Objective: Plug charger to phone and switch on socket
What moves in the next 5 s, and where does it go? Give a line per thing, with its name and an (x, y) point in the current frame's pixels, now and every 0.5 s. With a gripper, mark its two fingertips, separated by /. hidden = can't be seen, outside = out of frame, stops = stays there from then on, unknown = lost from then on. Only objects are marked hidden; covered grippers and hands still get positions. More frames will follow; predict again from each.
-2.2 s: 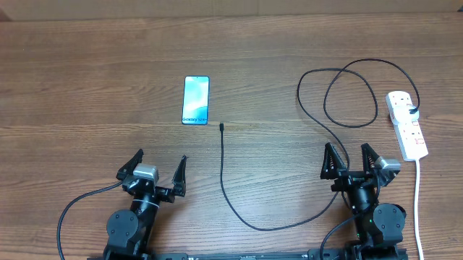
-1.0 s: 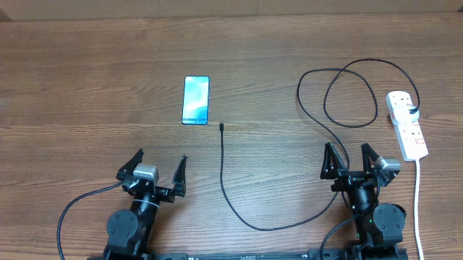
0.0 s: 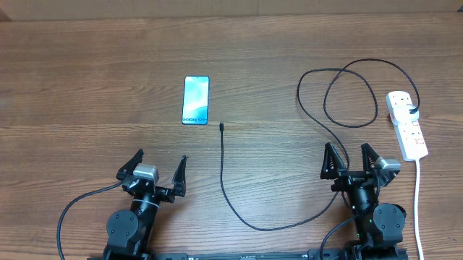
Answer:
robot's left gripper: (144, 150)/(181, 157) (144, 150)/(181, 157) (144, 150)/(181, 157) (144, 150)/(181, 157) (144, 150)/(181, 157) (145, 150)/(182, 157) (147, 154)/(184, 166) (133, 135)/(160, 145) (168, 101)/(169, 101) (163, 95)/(201, 101) (184, 102)/(196, 102)

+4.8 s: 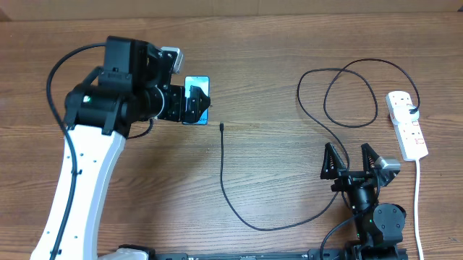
robot's left gripper: (170, 97)/(205, 101) (188, 110)/(188, 110) (174, 124)/(208, 119) (181, 127)/(214, 123) (182, 121)/(214, 118) (191, 103)/(199, 102) (197, 87)/(198, 87) (196, 96)/(201, 95) (188, 95)/(208, 94) (185, 94)/(210, 93) (186, 98)/(207, 98)

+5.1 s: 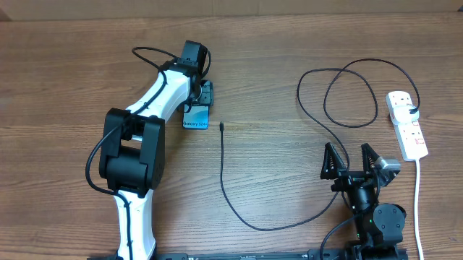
blue-screen Galaxy smartphone: (197, 105) (196, 112) (196, 113) (196, 113) (196, 112) (194, 111) (193, 111) (191, 113) stops
robot's left gripper: (186, 101)/(206, 100) (180, 113)/(210, 111) (180, 117)/(211, 118) (183, 120)/(210, 121) (185, 123)/(206, 121) (182, 119)/(208, 114) (177, 109)/(202, 103) (178, 113)/(202, 111) (177, 113)/(203, 113) (177, 113)/(200, 110) (179, 115)/(199, 111)

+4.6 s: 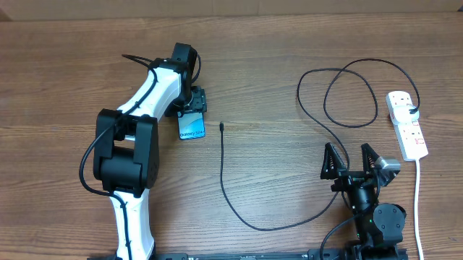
blue-screen Galaxy smartphone: (190, 114) (190, 117) (196, 119) (203, 121) (206, 120) stops
robot's left gripper: (178, 114)/(199, 110) (179, 117)/(199, 111) (188, 120)/(205, 113) (195, 121)/(212, 113) stops
robot's right gripper: (330, 145)/(363, 145) (330, 145)/(363, 145) (330, 145)/(363, 145) (327, 144)/(360, 141) (313, 154)/(344, 145) (322, 126)/(358, 124) (292, 93)/(310, 95) (248, 107)/(266, 108) (221, 120)/(236, 120) (215, 129)/(228, 130) (202, 131)/(215, 130)

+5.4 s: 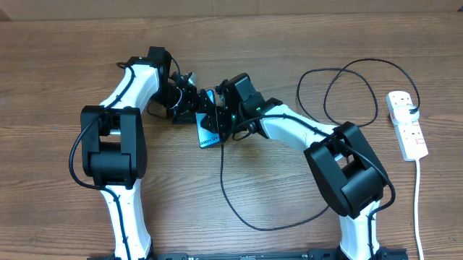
blue-screen Galaxy smartphone: (207, 119) (207, 119) (205, 119) (205, 121) (205, 121) (207, 120) (208, 119) (214, 108) (222, 92) (219, 84) (206, 85)
robot's left gripper: (198, 119)/(215, 111) (198, 120)/(215, 112) (196, 120)/(219, 109) (196, 122)/(219, 110) (196, 122)/(219, 111) (196, 122)/(219, 111) (197, 122)/(218, 110) (207, 101)/(212, 89) (210, 88)/(211, 80) (211, 83)/(209, 72) (211, 83)/(209, 72)
robot's right gripper: (203, 125)/(214, 124) (205, 128)/(212, 127) (208, 126)/(208, 126) (207, 127)/(207, 127) (207, 128)/(207, 128) (207, 128)/(207, 128) (208, 128)/(208, 128) (221, 105)/(221, 105) (225, 98)/(225, 98) (223, 88)/(223, 88) (207, 92)/(207, 92)

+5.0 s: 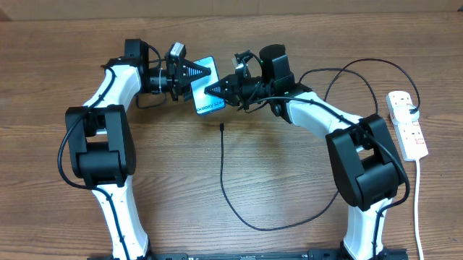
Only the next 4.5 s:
blue-screen Galaxy smartphone: (206, 85) (202, 83) (202, 84) (201, 81) (200, 78) (200, 77) (203, 81) (201, 98) (187, 110) (181, 110)
robot's left gripper: (211, 83)/(209, 72) (211, 81)/(210, 75) (211, 79)/(210, 74) (210, 75)/(210, 72) (210, 70)/(210, 66) (209, 67)/(209, 67) (213, 70)/(213, 70) (208, 90)/(208, 90) (194, 104)/(194, 104) (187, 103)/(187, 103)
robot's right gripper: (207, 92)/(207, 92) (204, 91)/(204, 91) (203, 92)/(203, 92) (203, 91)/(203, 91) (201, 86)/(201, 86) (200, 84)/(200, 84) (199, 90)/(212, 99) (210, 100)/(222, 107) (222, 118)/(240, 123) (226, 133)/(239, 134)

